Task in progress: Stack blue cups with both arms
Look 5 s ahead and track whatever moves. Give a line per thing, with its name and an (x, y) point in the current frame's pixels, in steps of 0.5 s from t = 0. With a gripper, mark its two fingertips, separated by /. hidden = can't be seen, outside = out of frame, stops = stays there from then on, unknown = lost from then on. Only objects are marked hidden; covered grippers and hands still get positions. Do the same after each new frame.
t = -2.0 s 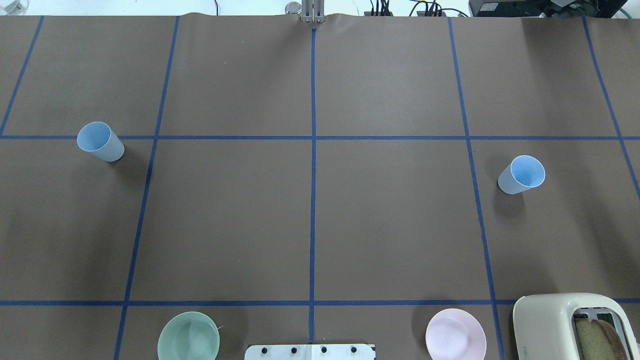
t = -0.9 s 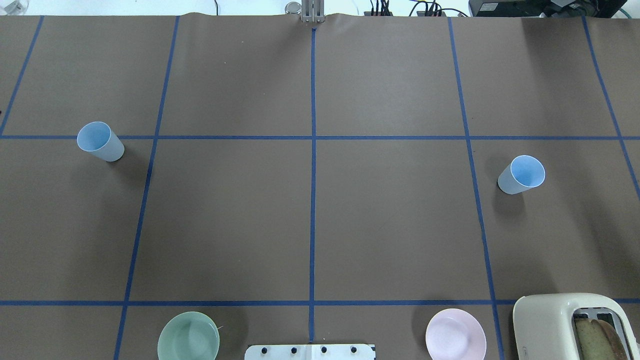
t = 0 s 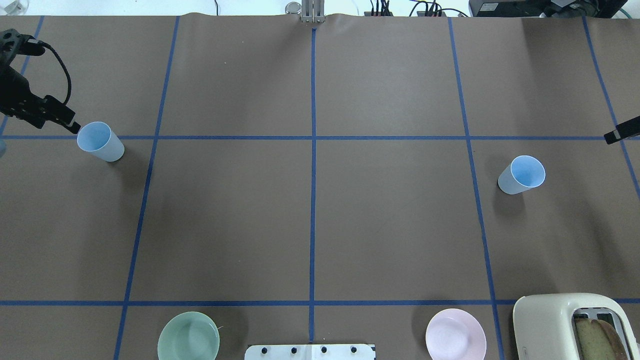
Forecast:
light blue cup: (100, 142) (100, 142) (100, 142) (100, 142) (100, 142) (101, 142) (104, 142) (107, 144) (112, 141) (125, 128) (148, 110)
robot's left gripper: (42, 125)/(75, 130) (53, 126)/(85, 130) (59, 126)/(88, 129) (66, 127)/(93, 130) (71, 134)/(94, 137) (76, 139)/(95, 142) (82, 143)/(96, 145) (91, 144)/(91, 144) (96, 140)/(96, 140) (105, 132)/(106, 132) (135, 110)/(136, 110)
robot's right gripper: (609, 139)/outside (578, 152)/(608, 143) (558, 157)/(587, 146) (544, 157)/(573, 145) (539, 159)/(569, 147) (533, 166)/(563, 153) (530, 173)/(556, 160) (526, 173)/(546, 163) (530, 171)/(538, 167) (534, 168)/(536, 167) (539, 159)/(541, 159)

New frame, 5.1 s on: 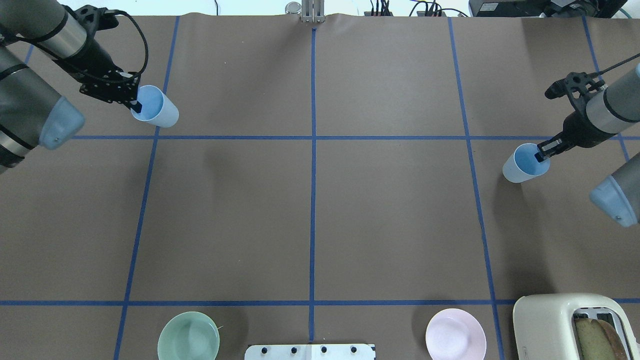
light blue cup: (154, 106) (212, 121) (269, 135) (293, 146) (307, 158) (313, 160) stops
light blue cup: (526, 163) (515, 141) (490, 114) (469, 101) (449, 92) (441, 92) (434, 90) (403, 85) (372, 89) (342, 102) (311, 115)
robot's left gripper: (144, 110)/(145, 110) (207, 128)/(208, 127) (254, 137)/(255, 137) (278, 146)/(279, 146) (291, 159)/(292, 159) (297, 162)/(298, 162) (288, 158)/(312, 156) (266, 131)/(302, 126) (218, 101)/(254, 95) (153, 84)/(189, 81) (136, 83)/(172, 82)
robot's right gripper: (539, 155)/(540, 155) (525, 132)/(526, 131) (505, 111)/(506, 110) (484, 97)/(486, 97) (465, 90)/(467, 90) (458, 89)/(460, 89) (449, 86)/(452, 86) (420, 78)/(422, 78) (375, 89)/(378, 89) (337, 101)/(339, 101) (323, 115)/(325, 114)

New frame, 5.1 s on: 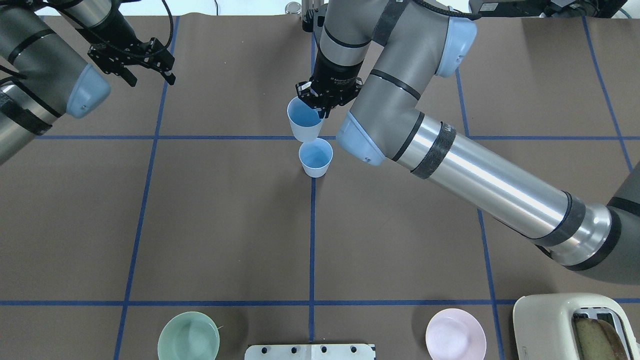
light blue cup: (305, 118) (314, 126) (316, 131) (318, 134) (318, 137) (316, 140) (315, 148) (316, 154) stops
robot's left gripper: (136, 83)/(171, 82) (134, 84)/(169, 84) (134, 83)/(170, 83) (133, 85)/(169, 84) (133, 86)/(168, 85) (133, 86)/(168, 86) (132, 86)/(168, 86) (132, 86)/(168, 86) (132, 86)/(168, 86) (125, 80)/(161, 80) (71, 64)/(106, 69)
robot's right gripper: (324, 117)/(326, 116) (333, 123)/(335, 123) (331, 128)/(334, 128) (335, 131)/(337, 130) (334, 132)/(336, 132) (332, 135)/(335, 135) (331, 141)/(333, 140) (329, 142)/(336, 141) (318, 138)/(346, 133) (355, 117)/(388, 109) (488, 83)/(523, 79)

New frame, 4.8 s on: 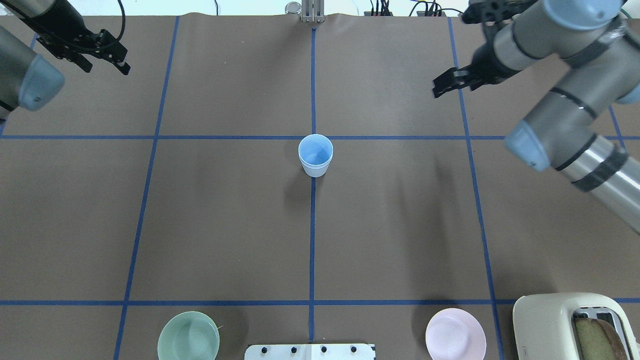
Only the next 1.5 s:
robot's left gripper: (92, 69)/(127, 72) (31, 59)/(65, 67) outside outside
robot's right gripper: (436, 94)/(469, 87) (583, 79)/(622, 76) outside outside

